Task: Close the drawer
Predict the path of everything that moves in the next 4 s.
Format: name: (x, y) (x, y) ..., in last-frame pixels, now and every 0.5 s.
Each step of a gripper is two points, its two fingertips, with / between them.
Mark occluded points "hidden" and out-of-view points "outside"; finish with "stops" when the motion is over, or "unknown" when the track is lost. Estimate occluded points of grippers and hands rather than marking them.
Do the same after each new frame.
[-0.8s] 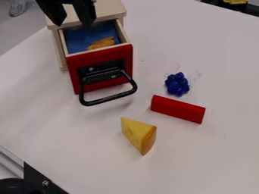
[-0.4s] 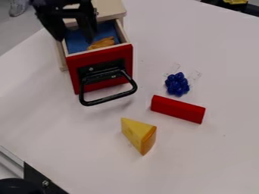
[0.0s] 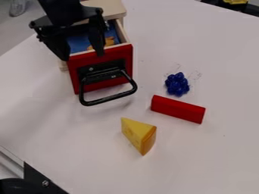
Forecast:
red wooden drawer with black handle: (97, 59) (97, 59) (97, 59) (97, 59) (98, 54) (91, 41) (87, 35) stops
black robot gripper: (66, 61)/(101, 56) (82, 76)/(118, 71) (91, 84)/(128, 78) (92, 80)/(128, 73) (103, 69)/(134, 63) (99, 51)/(127, 41) (95, 47)/(121, 39) (93, 39)/(121, 30) (92, 35)/(121, 25)

